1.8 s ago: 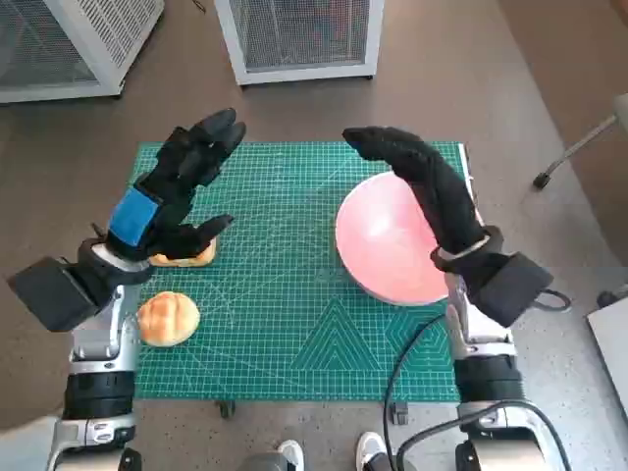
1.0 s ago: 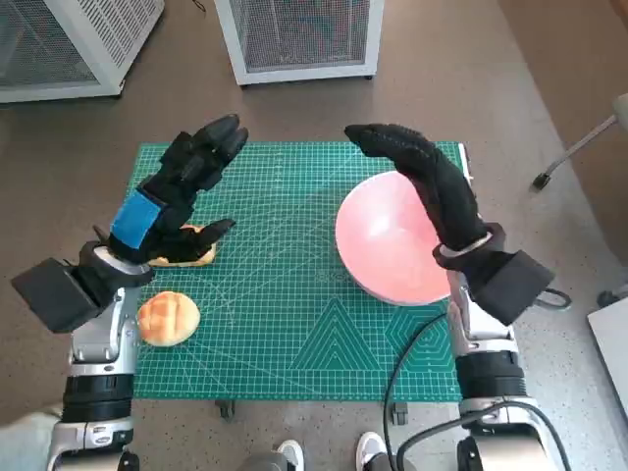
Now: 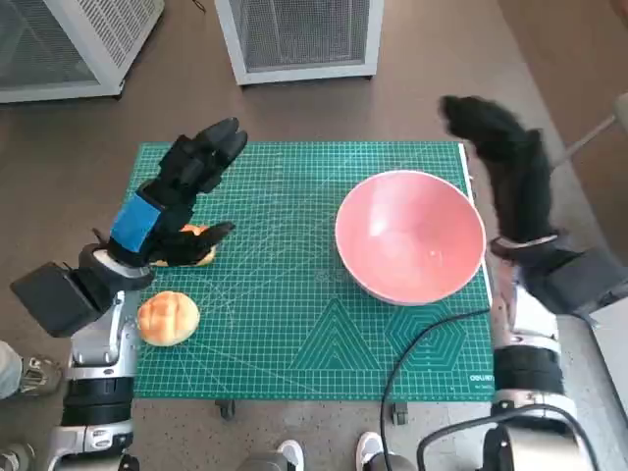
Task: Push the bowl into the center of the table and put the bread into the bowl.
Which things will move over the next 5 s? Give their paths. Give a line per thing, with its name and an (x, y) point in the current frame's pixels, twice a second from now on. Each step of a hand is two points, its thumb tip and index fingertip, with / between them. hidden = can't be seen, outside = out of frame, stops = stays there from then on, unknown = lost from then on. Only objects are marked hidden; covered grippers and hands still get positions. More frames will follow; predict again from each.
pink bowl: (409, 238) (409, 238) (409, 238) (405, 239) (386, 241) (365, 242) (343, 244) (328, 246) stops
hand on the left: (233, 226)/(244, 134) (231, 225)/(242, 134) (229, 225)/(239, 134) (227, 225)/(236, 134) (222, 225)/(231, 134) (218, 226)/(227, 135) (214, 227)/(222, 136) (210, 229)/(215, 136) (203, 229)/(204, 133) (181, 233)/(174, 123) (159, 236)/(144, 113)
hand on the right: (534, 132)/(446, 101) (534, 143)/(463, 121) (535, 154)/(480, 142) (527, 163)/(487, 159) (489, 166)/(452, 167) (463, 158)/(425, 159) (442, 145)/(403, 148) (424, 141)/(386, 146) (427, 139)/(383, 140) (463, 130)/(388, 112) (500, 120)/(394, 83)

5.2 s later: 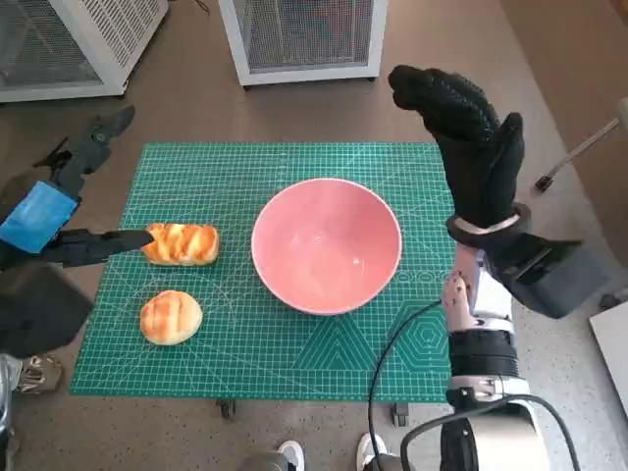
long ridged bread loaf: (180, 244) (180, 244) (180, 244) (180, 244) (180, 244) (180, 244) (179, 244) (175, 241) (174, 235) (177, 220) (194, 178)
hand on the left: (150, 237)/(132, 109) (156, 258)/(158, 139) (162, 259)/(174, 159) (163, 258)/(179, 170) (168, 262)/(185, 184) (173, 266)/(191, 198) (177, 268)/(195, 209) (176, 264)/(197, 216) (176, 257)/(194, 210) (178, 242)/(196, 194) (189, 201)/(218, 148)
hand on the right: (514, 116)/(396, 72) (507, 128)/(390, 87) (511, 128)/(393, 88) (510, 129)/(393, 90) (513, 129)/(395, 90) (516, 129)/(396, 90) (520, 131)/(398, 91) (526, 133)/(402, 93) (528, 138)/(404, 97) stops

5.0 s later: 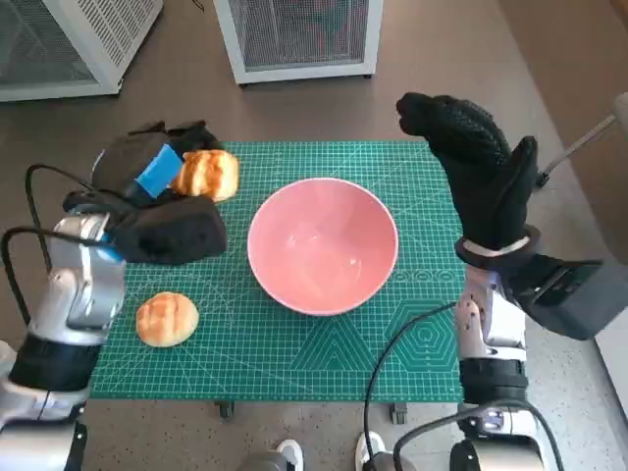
long ridged bread loaf: (194, 178) (274, 190) (311, 218) (313, 227) (312, 266) (325, 269) stops
hand on the left: (189, 201)/(218, 148) (258, 213)/(309, 158) (293, 237)/(345, 192) (296, 244)/(344, 203) (286, 263)/(344, 191) (267, 260)/(317, 148) (184, 276)/(207, 141) (142, 312)/(160, 178) (144, 337)/(168, 214) (154, 358)/(186, 247) (157, 356)/(188, 261)

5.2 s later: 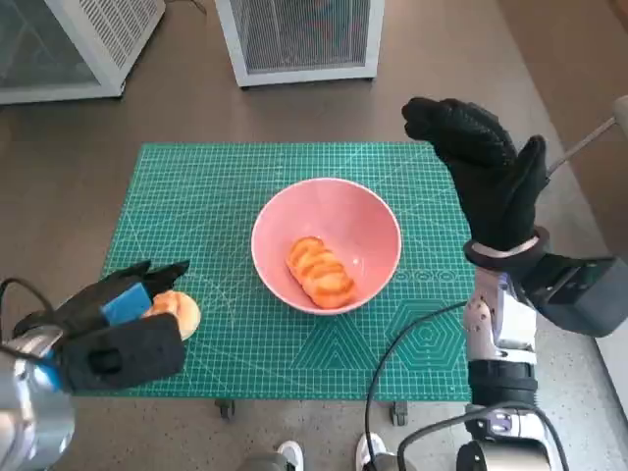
round bread bun: (170, 317) (169, 315) (167, 309) (165, 309) (164, 305) (166, 278) (196, 223) (275, 210) (330, 213) (342, 219) (352, 235)
hand on the left: (157, 353)/(187, 265) (160, 342)/(183, 265) (162, 334)/(183, 268) (163, 331)/(188, 279) (161, 327)/(188, 282) (161, 303)/(189, 253) (185, 248)/(220, 190) (258, 232)/(303, 179) (309, 230)/(362, 187) (321, 237)/(374, 194) (327, 243)/(380, 175)

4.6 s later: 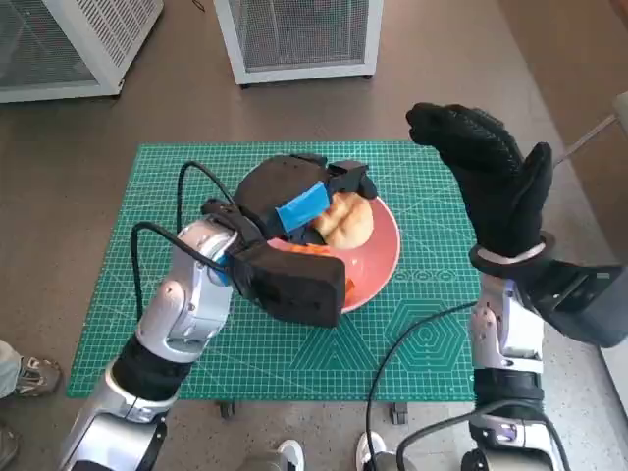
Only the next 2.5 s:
round bread bun: (342, 220) (354, 238) (342, 239) stops
hand on the left: (322, 239)/(375, 194) (329, 244)/(381, 171) (321, 228)/(353, 130) (268, 192)/(264, 75) (221, 179)/(207, 67) (210, 186)/(201, 79)
hand on the right: (544, 145)/(415, 109) (546, 145)/(417, 108) (546, 144)/(418, 106) (548, 133)/(419, 97) (548, 122)/(419, 84) (544, 117)/(417, 77)

